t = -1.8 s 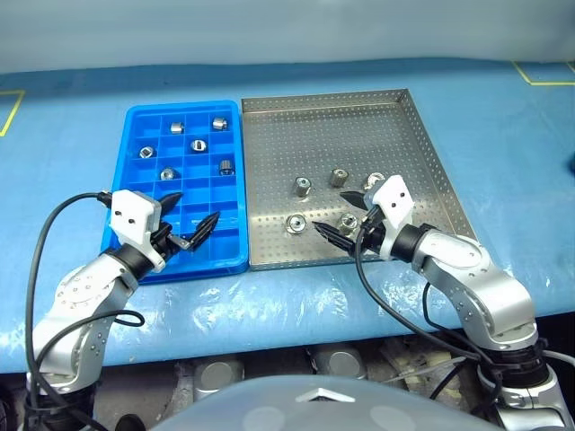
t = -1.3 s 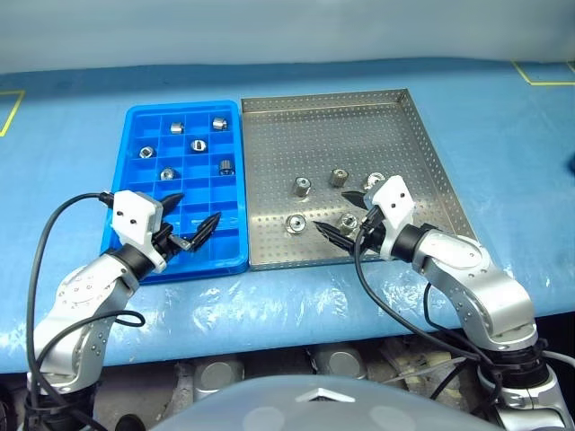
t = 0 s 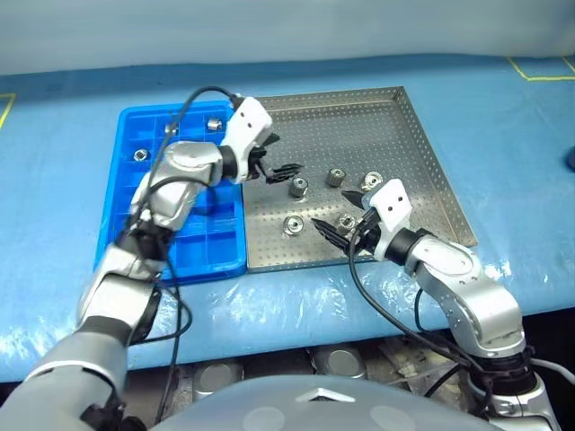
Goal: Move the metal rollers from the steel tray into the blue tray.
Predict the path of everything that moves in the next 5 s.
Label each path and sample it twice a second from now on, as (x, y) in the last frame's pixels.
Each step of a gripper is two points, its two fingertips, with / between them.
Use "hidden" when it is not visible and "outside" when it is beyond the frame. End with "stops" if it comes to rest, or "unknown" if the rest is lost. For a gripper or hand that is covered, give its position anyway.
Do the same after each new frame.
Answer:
metal roller: (298, 187) (286, 185) (278, 180) hidden hidden hidden hidden (119, 209) hidden hidden (144, 194)
metal roller: (293, 224) (282, 224) (280, 224) (287, 223) (293, 222) (297, 222) (287, 223) (271, 224) (217, 212) (164, 199) hidden
metal roller: (335, 177) (322, 175) (319, 174) (327, 175) (336, 176) (339, 176) (326, 174) (320, 174) (332, 176) (344, 178) (342, 177)
metal roller: (345, 223) (333, 220) (332, 219) (338, 220) (345, 221) hidden hidden (330, 217) hidden hidden (350, 222)
metal roller: (371, 181) (358, 177) (355, 176) (363, 178) (371, 181) (375, 182) (362, 178) (355, 176) (367, 179) (379, 183) (378, 182)
left gripper: (279, 137)/(302, 166) (289, 171)/(304, 195) (279, 170)/(289, 187) (222, 169)/(244, 180) (165, 168)/(199, 172) (163, 157)/(206, 165) (239, 190)/(262, 210) (274, 214)/(284, 234) (214, 202)/(230, 212) (154, 190)/(177, 190) (178, 163)/(222, 166)
right gripper: (312, 218)/(341, 192) (314, 222)/(346, 198) (309, 215)/(341, 189) (288, 217)/(319, 188) (268, 219)/(296, 187) (272, 217)/(301, 186) (301, 219)/(332, 191) (313, 221)/(345, 193) (286, 224)/(315, 193) (260, 227)/(285, 192) (282, 216)/(312, 186)

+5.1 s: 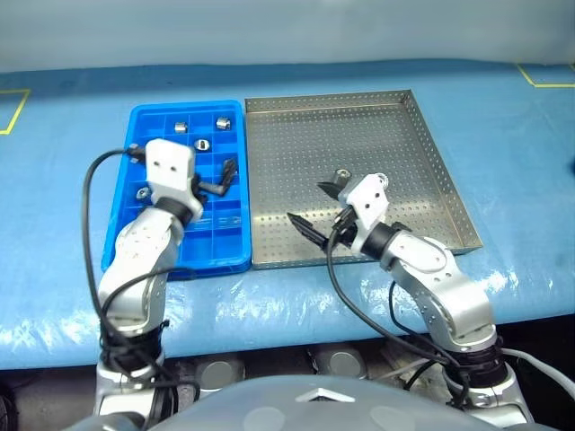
metal roller: (144, 194) (124, 207) (105, 219) (112, 214) hidden (159, 188) (143, 196) (125, 207) (129, 205) (147, 195) (165, 186)
metal roller: hidden (146, 236) (135, 245) (141, 240) (170, 222) (181, 216) (167, 223) (150, 233) (154, 231) (169, 223) (185, 215)
metal roller: (341, 177) (322, 175) (308, 176) (261, 157) (160, 189) (136, 247) (133, 252) (119, 263) (122, 261) (137, 250) (151, 239)
metal roller: (350, 222) (334, 219) (320, 217) (326, 217) hidden hidden hidden (336, 218) (328, 216) (286, 205) (244, 194)
metal roller: (378, 182) (359, 176) (342, 172) (349, 174) (383, 185) (393, 189) (379, 183) (360, 177) (365, 178) (383, 186) (401, 194)
metal roller: hidden hidden hidden hidden (406, 250) (416, 256) hidden hidden hidden hidden hidden
left gripper: (184, 154)/(234, 159) (281, 140)/(320, 152) (305, 160)/(326, 170) (259, 147)/(279, 153) (152, 179)/(178, 181) (138, 230)/(167, 229) (202, 185)/(242, 199) (268, 199)/(300, 231) (265, 215)/(295, 247) (208, 214)/(248, 235) (152, 214)/(200, 224)
right gripper: (287, 213)/(317, 184) (314, 209)/(350, 186) (320, 209)/(358, 187) (296, 208)/(330, 182) (241, 227)/(264, 189) (238, 238)/(257, 198) (282, 214)/(313, 186) (310, 222)/(340, 201) (312, 222)/(334, 205) (270, 210)/(291, 195) (229, 198)/(247, 184)

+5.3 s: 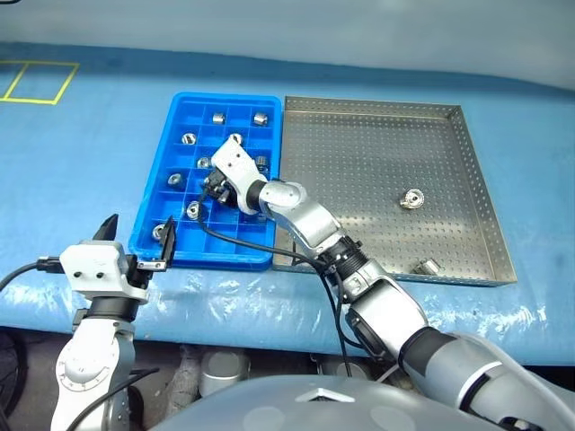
metal roller: (176, 181) (162, 187) (145, 195) (128, 204) (129, 203) (134, 200) (148, 192) (154, 189) (150, 190) stops
metal roller: (194, 210) (182, 216) (167, 224) (153, 232) (153, 231) (159, 227) (170, 220) (175, 217) (173, 218) stops
metal roller: (160, 233) (149, 241) (135, 251) (120, 261) (121, 261) (126, 256) (138, 247) (143, 243) (140, 245) stops
metal roller: (218, 188) (211, 190) (198, 194) (186, 198) (190, 197) (196, 195) (208, 190) (213, 188) (210, 189) stops
metal roller: (412, 198) hidden hidden hidden hidden hidden (245, 190) (241, 209) (240, 207) (236, 201) (242, 191)
metal roller: (428, 268) hidden hidden hidden hidden hidden (406, 252) (411, 254) (408, 253) stops
left gripper: (118, 214)/(172, 216) (162, 204)/(210, 215) (216, 195)/(257, 215) (270, 185)/(305, 215) (267, 189)/(303, 221) (236, 190)/(275, 216) (188, 202)/(232, 221) (187, 216)/(231, 234) (198, 211)/(242, 229) (203, 210)/(246, 229) (207, 206)/(250, 223)
right gripper: (204, 190)/(221, 178) (248, 189)/(275, 177) (302, 184)/(337, 178) (357, 178)/(400, 179) (351, 175)/(382, 177) (302, 174)/(323, 171) (224, 186)/(242, 175) (212, 208)/(234, 190) (204, 205)/(230, 181) (197, 195)/(227, 173) (199, 172)/(232, 154)

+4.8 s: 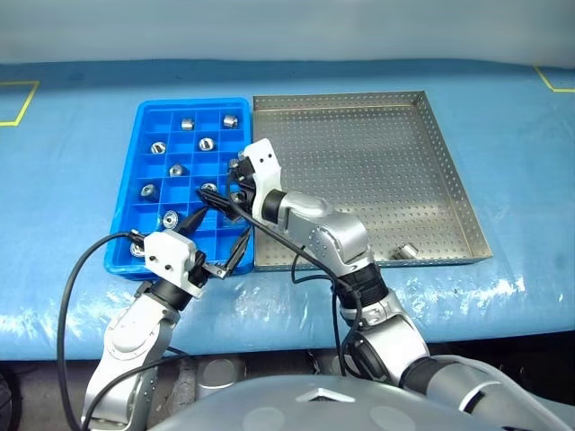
metal roller: (237, 198) (249, 181) hidden (291, 159) (288, 164) (283, 167) (279, 170) (274, 171) (270, 170) (261, 171) (229, 174)
left gripper: (208, 207)/(251, 225) (207, 205)/(249, 220) (211, 212)/(242, 218) (230, 200)/(257, 213) (239, 180)/(267, 202) (250, 176)/(276, 193) (261, 172)/(284, 185) (265, 169)/(287, 179) (268, 164)/(288, 177) (262, 164)/(281, 175) (228, 165)/(246, 170)
right gripper: (196, 189)/(228, 167) (203, 146)/(237, 135) (243, 130)/(260, 128) (264, 108)/(265, 121) (261, 112)/(255, 124) (254, 115)/(252, 126) (248, 117)/(248, 127) (241, 121)/(244, 128) (237, 122)/(242, 128) (243, 115)/(249, 120) (267, 82)/(279, 83)

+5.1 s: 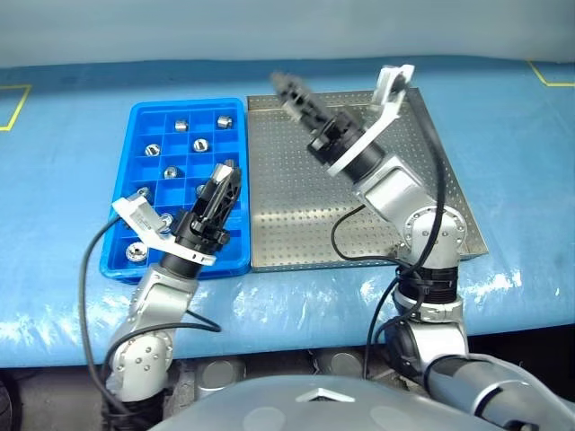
metal roller: (143, 194) (146, 193) (142, 195) (139, 197) (126, 205) (113, 214) (99, 225) (112, 215) (125, 207) (131, 203) (133, 201)
metal roller: (165, 223) hidden (165, 223) (162, 224) (151, 232) (140, 240) (128, 249) (140, 240) (150, 233) (156, 229) (158, 228)
metal roller: (137, 251) (139, 249) (136, 252) (134, 254) (123, 263) (113, 273) (103, 285) (113, 274) (123, 266) (128, 261) (130, 259)
metal roller: (203, 191) (206, 191) (202, 192) hidden (188, 198) (176, 203) (163, 209) (175, 204) (186, 199) (192, 196) (194, 195)
metal roller: (223, 174) (222, 201) (225, 211) (226, 215) (216, 218) hidden (194, 227) (205, 222) (215, 219) (221, 218) (223, 217)
metal roller: (402, 250) hidden hidden hidden (387, 240) hidden (366, 225) (377, 226) (386, 229) (394, 231) (384, 222)
left gripper: (221, 165)/(239, 169) (217, 197)/(237, 203) (221, 199)/(245, 208) (247, 185)/(282, 206) (297, 199)/(321, 235) (322, 206)/(337, 248) (325, 216)/(342, 258) (309, 205)/(335, 245) (309, 214)/(334, 256) (313, 220)/(339, 261) (305, 213)/(334, 252)
right gripper: (272, 75)/(285, 75) (255, 180)/(285, 160) (279, 178)/(313, 161) (314, 190)/(349, 172) (354, 208)/(392, 193) (357, 228)/(395, 217) (362, 231)/(398, 218) (359, 214)/(392, 195) (359, 223)/(388, 204) (373, 231)/(396, 216) (370, 223)/(385, 212)

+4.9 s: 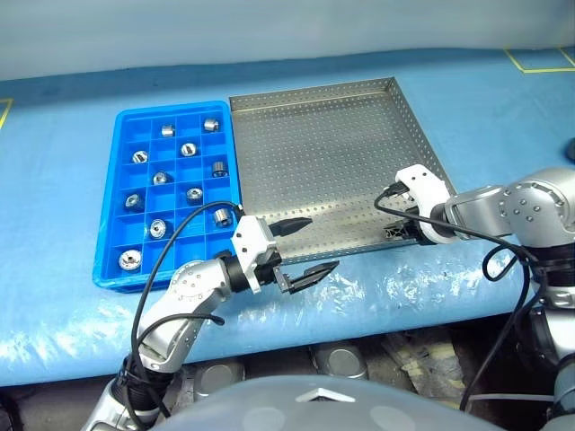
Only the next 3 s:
metal roller: (133, 201) (135, 200) (156, 189) (173, 181) (172, 181) (146, 193) (136, 199)
metal roller: (158, 228) (159, 227) (178, 217) (192, 210) (190, 210) hidden hidden
metal roller: (130, 260) (131, 258) (149, 244) (163, 234) (158, 236) (135, 251) hidden
metal roller: (194, 195) (195, 194) (216, 187) (231, 184) (229, 184) (207, 190) (197, 193)
metal roller: (223, 217) hidden (240, 212) hidden (255, 209) (232, 214) (225, 216)
metal roller: (398, 230) (329, 192) (224, 176) (208, 225) (219, 239) (206, 252) (196, 254)
left gripper: (313, 220)/(340, 261) (275, 183)/(311, 215) (139, 203)/(190, 215) (120, 239)/(173, 242) (160, 211)/(210, 226) (206, 179)/(250, 201) (191, 167)/(233, 182)
right gripper: (385, 231)/(398, 220) (314, 193)/(331, 182) (210, 184)/(228, 166) (196, 233)/(209, 215) (212, 212)/(243, 187) (319, 163)/(332, 156) (377, 174)/(390, 171)

